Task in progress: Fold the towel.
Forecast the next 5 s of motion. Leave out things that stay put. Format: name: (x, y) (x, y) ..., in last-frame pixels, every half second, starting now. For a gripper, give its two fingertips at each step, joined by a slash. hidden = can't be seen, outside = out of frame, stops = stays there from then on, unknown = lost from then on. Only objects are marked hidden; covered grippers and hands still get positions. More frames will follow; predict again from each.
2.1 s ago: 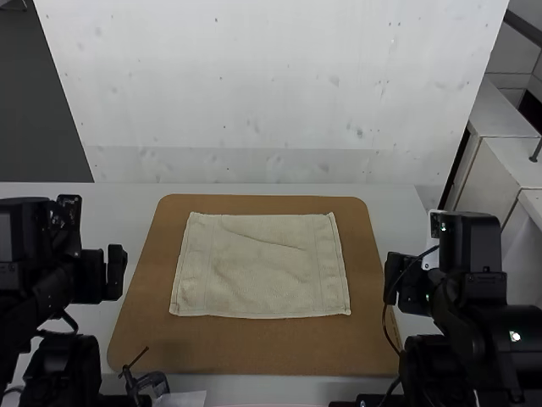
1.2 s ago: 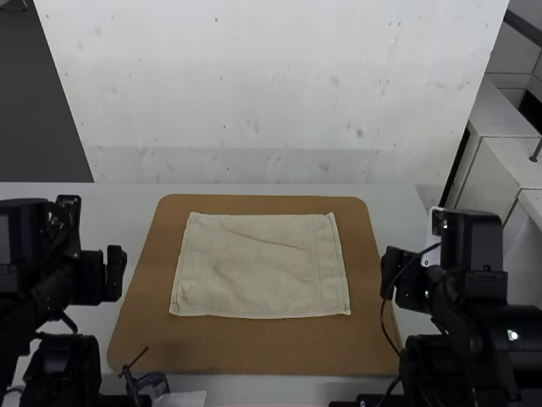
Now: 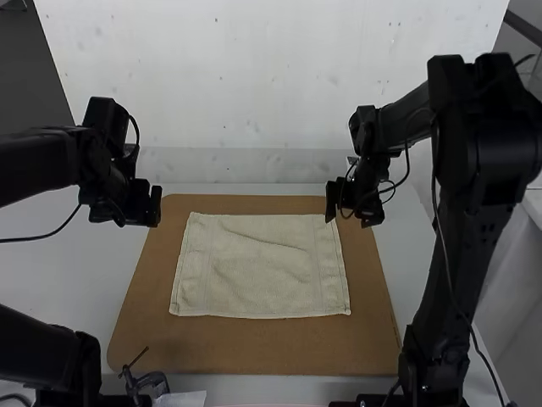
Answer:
beige towel: (261, 265) (261, 265) (261, 265) (261, 265) (261, 265) (261, 265) (261, 263) (259, 242) (256, 222) (256, 233) (255, 246)
left gripper: (158, 224)/(121, 226) (166, 225)/(130, 225) (175, 226)/(140, 224) (184, 226)/(149, 224) (201, 221)/(171, 220) (199, 225)/(188, 226) (197, 222)/(193, 223) (195, 195)/(190, 196) (187, 177)/(182, 178) (179, 203)/(174, 204) (175, 231)/(170, 231)
right gripper: (327, 222)/(362, 226) (327, 223)/(353, 226) (327, 223)/(343, 225) (328, 224)/(333, 224) (328, 224)/(333, 224) (328, 224)/(333, 224) (328, 223)/(333, 223) (327, 201)/(332, 201) (325, 186)/(330, 186) (326, 208)/(331, 208) (329, 231)/(335, 231)

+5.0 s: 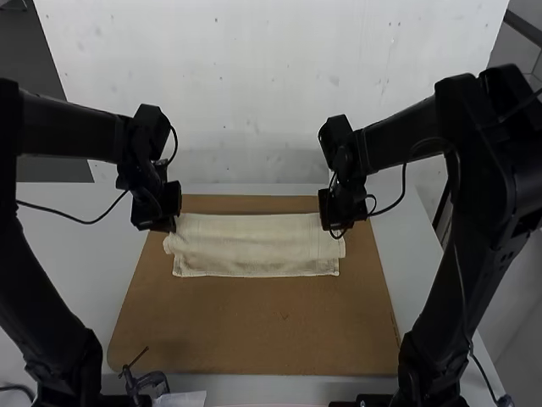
beige towel: (255, 246) (256, 253) (256, 251) (256, 252) (257, 254) (257, 256) (257, 256) (257, 256) (268, 255) (293, 253) (310, 253)
left gripper: (175, 231)/(170, 231) (174, 247)/(169, 248) (177, 243)/(172, 244) (181, 244)/(176, 245) (184, 243)/(168, 247) (186, 242)/(151, 251) (177, 209)/(141, 221) (175, 216)/(139, 227) (172, 215)/(135, 227) stops
right gripper: (329, 231)/(335, 231) (331, 242)/(336, 242) (330, 244)/(335, 244) (328, 244)/(334, 244) (323, 243)/(339, 244) (316, 241)/(349, 242) (318, 252)/(350, 259) (323, 257)/(340, 260) (339, 254)/(345, 256) (357, 248)/(363, 249) (357, 238)/(363, 239)

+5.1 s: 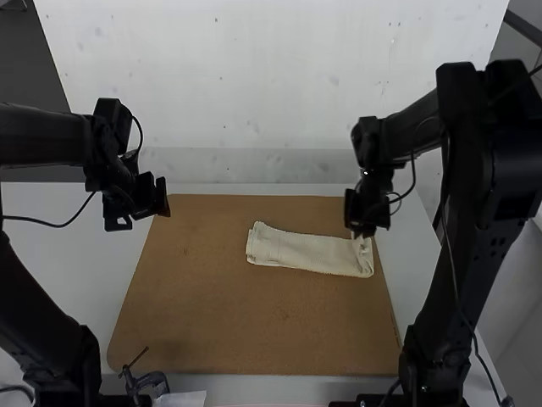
beige towel: (313, 253) (303, 250) (292, 248) (286, 247) (286, 246) (284, 246) stops
left gripper: (169, 216)/(131, 228) (165, 216)/(127, 229) (161, 216)/(123, 229) (159, 218)/(121, 231) (161, 222)/(122, 235) (162, 226)/(124, 238) (162, 225)/(124, 238) (162, 224)/(124, 237) (155, 214)/(116, 227) (149, 209)/(105, 228) (143, 211)/(96, 231)
right gripper: (357, 237)/(362, 237) (320, 234)/(327, 235) (284, 232)/(291, 232) (265, 232)/(272, 232) (271, 235)/(277, 235) (259, 237)/(265, 236) (244, 241)/(252, 240) (242, 215)/(268, 213) (299, 203)/(337, 207) (356, 218)/(395, 229) (374, 231)/(415, 243)

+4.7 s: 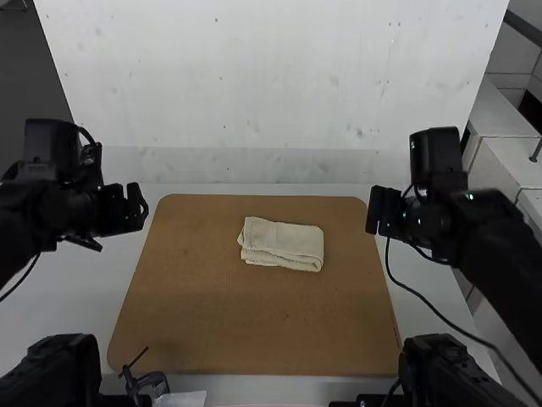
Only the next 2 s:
left gripper: (147, 210)/(101, 232) (140, 212)/(93, 231) (132, 214)/(85, 229) (130, 256)/(82, 266) (130, 256)/(82, 266)
right gripper: (368, 225)/(409, 237) (379, 236)/(419, 247) (389, 247)/(429, 258) (392, 267)/(432, 276) (390, 269)/(430, 277)

